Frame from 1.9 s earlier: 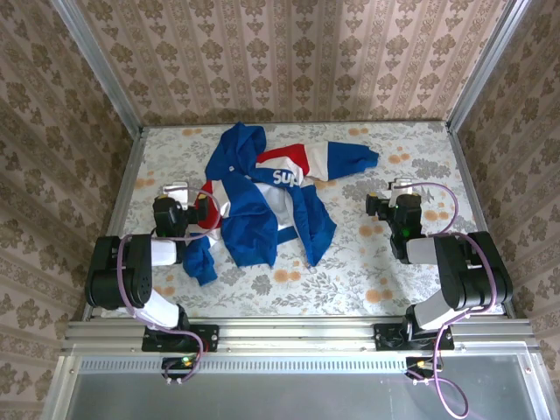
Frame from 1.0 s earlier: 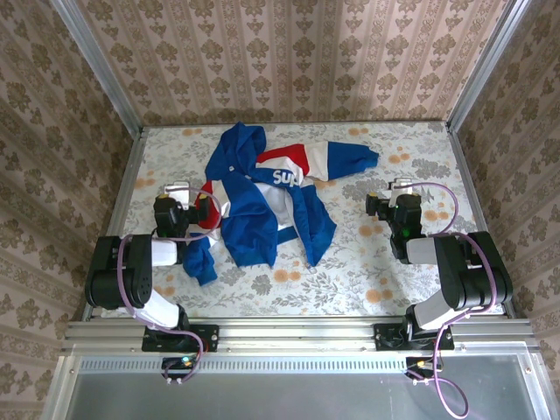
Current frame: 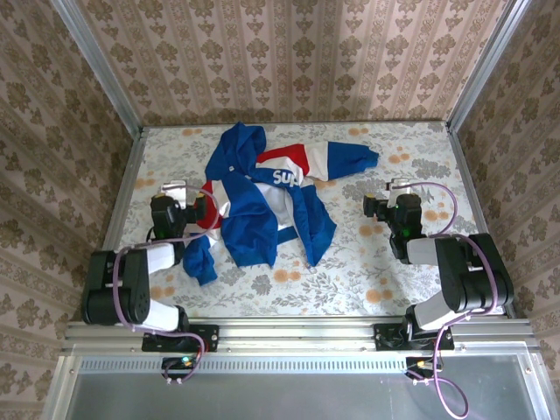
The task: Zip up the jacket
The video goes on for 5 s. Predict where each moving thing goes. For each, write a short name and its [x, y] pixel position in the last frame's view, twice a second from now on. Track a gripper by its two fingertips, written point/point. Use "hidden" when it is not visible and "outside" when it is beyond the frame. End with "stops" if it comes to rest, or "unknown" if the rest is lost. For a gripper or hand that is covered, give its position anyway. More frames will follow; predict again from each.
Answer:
blue, red and white jacket: [268, 198] [270, 198] [272, 198] [275, 198] [278, 197] [282, 197] stops
robot's left gripper: [167, 195]/[198, 196] [178, 186]/[202, 183] [225, 214]/[234, 212] [250, 211]/[255, 211] [251, 210]/[253, 210] [236, 209]/[245, 209] [254, 218]/[265, 220] [287, 250]/[301, 254] [297, 259]/[314, 262] [295, 261]/[295, 261] [282, 257]/[283, 257]
robot's right gripper: [371, 194]/[401, 194] [345, 176]/[373, 172] [306, 208]/[311, 207] [303, 207]/[307, 207] [330, 204]/[333, 204] [333, 202]/[339, 203] [322, 226]/[328, 226] [318, 235]/[322, 235] stops

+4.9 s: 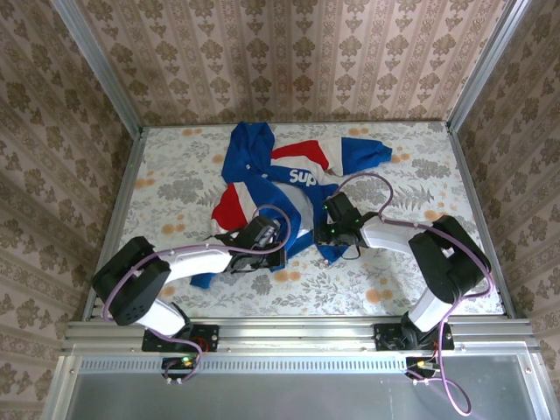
robot's left gripper: [282, 257]/[282, 257] [284, 250]/[284, 250] [286, 240]/[286, 240] [289, 240]/[289, 240] [289, 240]/[289, 240] [272, 237]/[282, 236] [276, 240]/[282, 237] [282, 238]/[286, 236] [286, 239]/[286, 239] [285, 241]/[285, 241] [282, 242]/[282, 242]
robot's right gripper: [317, 236]/[322, 236] [312, 226]/[323, 227] [299, 225]/[312, 228] [291, 226]/[301, 230] [290, 228]/[290, 228] [288, 224]/[288, 224] [287, 222]/[287, 222] [287, 221]/[287, 221] [287, 221]/[287, 221] [303, 218]/[314, 219] [334, 246]/[344, 246]

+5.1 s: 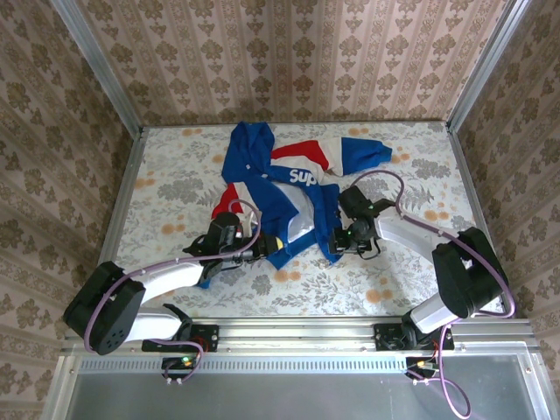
robot's left gripper: [281, 245]/[281, 245] [279, 246]/[279, 246] [277, 247]/[277, 247] [275, 246]/[275, 246] [275, 246]/[275, 246] [275, 247]/[275, 247] [275, 247]/[275, 247] [275, 247]/[275, 247] [274, 243]/[274, 243] [275, 239]/[275, 239] [278, 229]/[278, 229]
robot's right gripper: [333, 251]/[343, 251] [324, 258]/[332, 257] [306, 261]/[307, 261] [300, 249]/[311, 248] [310, 255]/[322, 251] [305, 259]/[316, 254] [306, 264]/[316, 259] [311, 261]/[311, 261] [304, 252]/[304, 252] [300, 247]/[300, 247] [299, 233]/[299, 233]

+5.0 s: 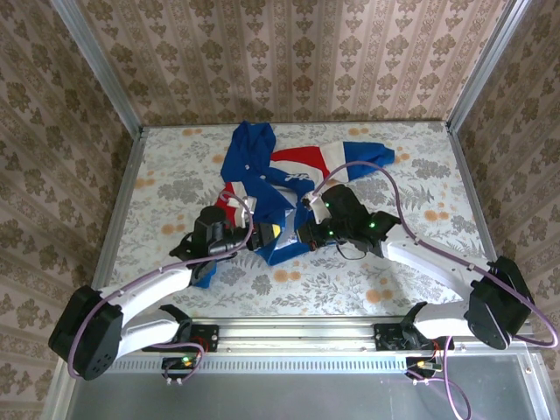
robot's left gripper: [278, 229]/[278, 229] [283, 221]/[283, 221] [285, 217]/[286, 217] [281, 218]/[282, 218] [281, 221]/[281, 221] [280, 220]/[280, 220] [280, 223]/[280, 223] [277, 229]/[277, 229] [273, 227]/[273, 227] [285, 241]/[286, 241] [265, 237]/[265, 238]
robot's right gripper: [299, 233]/[299, 233] [296, 226]/[296, 226] [294, 224]/[294, 224] [296, 224]/[296, 224] [296, 224]/[296, 224] [295, 224]/[295, 224] [295, 220]/[295, 220] stops

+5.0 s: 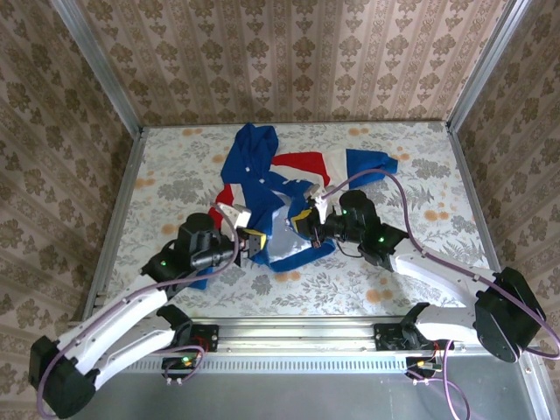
robot's left gripper: [264, 237]/[264, 237] [266, 227]/[266, 227] [273, 222]/[273, 222] [273, 222]/[273, 222] [274, 223]/[274, 223] [273, 222]/[273, 222] [274, 223]/[274, 223] [275, 227]/[275, 227] [274, 228]/[274, 228] [274, 232]/[274, 232] [274, 245]/[274, 245]
robot's right gripper: [292, 220]/[292, 220] [289, 223]/[289, 223] [290, 224]/[290, 224] [290, 224]/[290, 224] [289, 224]/[289, 224] [289, 224]/[289, 224] [289, 223]/[289, 223] [289, 223]/[289, 223] [289, 223]/[289, 223] [289, 224]/[289, 224] [288, 235]/[288, 235]

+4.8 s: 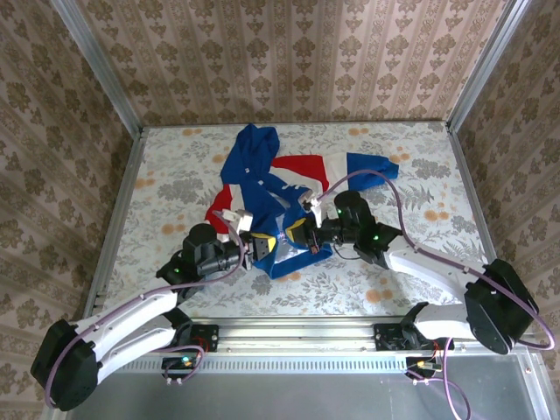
robot's left gripper: [274, 240]/[274, 240] [274, 247]/[274, 247] [274, 252]/[276, 253] [260, 238]/[272, 241] [264, 238]/[274, 239] [271, 239]/[279, 239] [280, 240]/[280, 240] [283, 243]/[283, 243] [282, 249]/[282, 249] [278, 263]/[278, 263] [277, 262]/[278, 262]
robot's right gripper: [288, 230]/[288, 230] [288, 237]/[288, 237] [289, 241]/[289, 241] [290, 239]/[290, 239] [290, 237]/[290, 237] [289, 236]/[289, 236] [290, 237]/[290, 237] [291, 238]/[291, 238] [290, 242]/[290, 242] [287, 246]/[292, 244] [292, 243]/[302, 238]

